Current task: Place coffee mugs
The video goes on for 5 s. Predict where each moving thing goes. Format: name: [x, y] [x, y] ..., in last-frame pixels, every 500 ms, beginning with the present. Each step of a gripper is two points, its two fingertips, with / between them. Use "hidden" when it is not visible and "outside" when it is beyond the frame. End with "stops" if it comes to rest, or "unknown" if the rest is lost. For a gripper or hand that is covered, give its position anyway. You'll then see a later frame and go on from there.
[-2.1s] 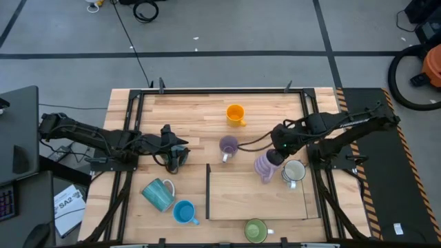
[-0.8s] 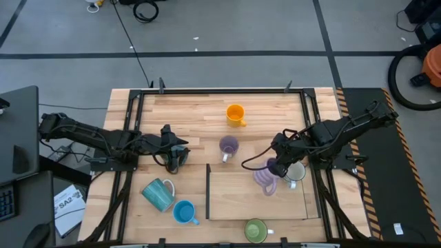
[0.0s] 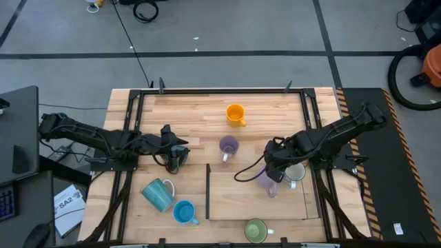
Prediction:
robot's left gripper: [189, 143]/[191, 150] [189, 143]/[191, 150] [189, 143]/[191, 150] [189, 143]/[191, 150] [189, 143]/[191, 150] [189, 143]/[191, 150] [189, 143]/[191, 150] [192, 138]/[194, 145] [192, 136]/[196, 144] [181, 144]/[186, 151] [180, 146]/[185, 152]
robot's right gripper: [275, 165]/[276, 164] [277, 163]/[277, 163] [276, 164]/[277, 162] [276, 165]/[278, 161] [275, 166]/[279, 160] [275, 166]/[279, 160] [275, 165]/[279, 159] [273, 155]/[276, 149] [265, 152]/[268, 145] stops

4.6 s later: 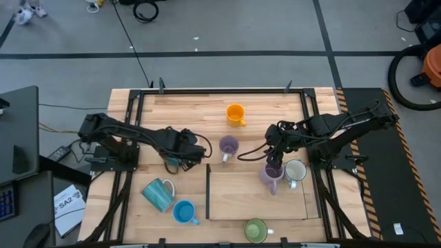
dark teal and brown mug: [174, 158] [174, 158] [172, 158] [169, 160] [167, 161] [166, 162] [166, 163] [174, 162] [185, 154] [196, 142] [205, 130]
robot's left gripper: [179, 145]/[184, 152] [181, 146]/[186, 152] [181, 148]/[185, 154] [176, 148]/[180, 154] [171, 149]/[174, 153] [171, 150]/[172, 152] [170, 150]/[171, 152] [172, 147]/[174, 148] [184, 139]/[185, 140] [195, 128]/[196, 130] [201, 118]/[202, 119]

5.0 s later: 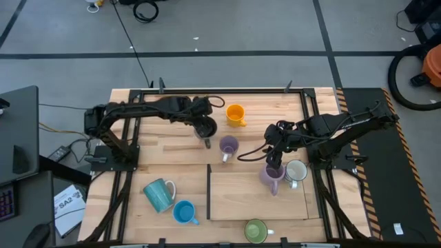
dark teal and brown mug: [205, 130] [210, 125] [212, 126] [212, 128] [213, 129] [212, 130] [213, 130] [216, 134] [223, 144] [231, 155] [235, 166]
robot's left gripper: [201, 118]/[202, 119] [204, 113]/[206, 114] [207, 117]/[208, 118] [208, 119]/[210, 120] [208, 119]/[210, 121] [207, 118]/[210, 121] [207, 119]/[209, 121] [207, 117]/[208, 118] [214, 105]/[215, 106] [230, 128]/[231, 129] [230, 162]/[230, 164]
robot's right gripper: [263, 151]/[266, 144] [263, 150]/[266, 143] [263, 150]/[266, 143] [263, 150]/[265, 143] [263, 150]/[265, 143] [263, 150]/[265, 143] [262, 150]/[265, 143] [262, 150]/[265, 143] [265, 149]/[268, 142] [273, 140]/[276, 133] [272, 140]/[274, 134]

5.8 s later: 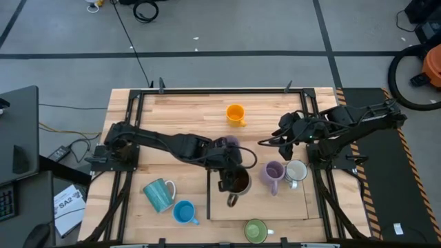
dark teal and brown mug: [238, 184] [242, 181] [246, 178] [247, 178] stops
robot's left gripper: [237, 167]/[237, 169] [242, 162]/[243, 163] [246, 163]/[247, 165] [247, 163]/[248, 165] [249, 162]/[249, 166] [248, 160]/[250, 166] [246, 157]/[247, 164] [228, 168]/[229, 175] [221, 189]/[221, 197] [220, 192]/[220, 200] [203, 189]/[203, 197]
robot's right gripper: [269, 142]/[272, 135] [269, 142]/[271, 136] [268, 142]/[271, 136] [268, 142]/[271, 136] [268, 142]/[271, 136] [268, 142]/[271, 136] [268, 145]/[271, 138] [264, 175]/[264, 167] [257, 221]/[254, 212] [257, 235]/[251, 225] [251, 226]/[244, 218]

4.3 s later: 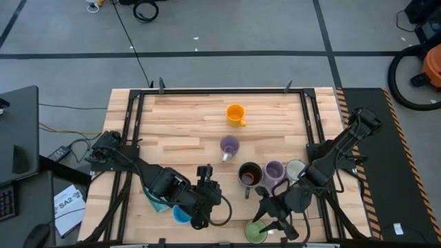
robot's left gripper: [220, 192]/[220, 200] [214, 192]/[214, 200] [188, 179]/[189, 187] [186, 177]/[188, 183] [187, 179]/[190, 185] stops
robot's right gripper: [259, 233]/[253, 224] [255, 231]/[247, 223] [249, 221]/[242, 213] [252, 223]/[246, 215] [252, 225]/[246, 218] [254, 227]/[249, 220] [255, 224]/[250, 217] [259, 225]/[254, 219] [259, 223]/[256, 219] stops

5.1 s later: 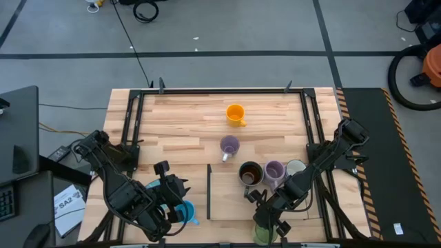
green mug: [265, 233] [263, 233] [271, 234] [284, 229] [291, 218] [296, 208] stops
robot's right gripper: [257, 222]/[257, 222] [257, 222]/[257, 222] [266, 222]/[266, 222] [280, 216]/[280, 216] [289, 201]/[289, 201] [293, 196]/[293, 195] [292, 196]/[292, 195] [293, 196]/[292, 195] [293, 197]/[292, 193] [292, 200]/[290, 195] [288, 201]/[286, 196]

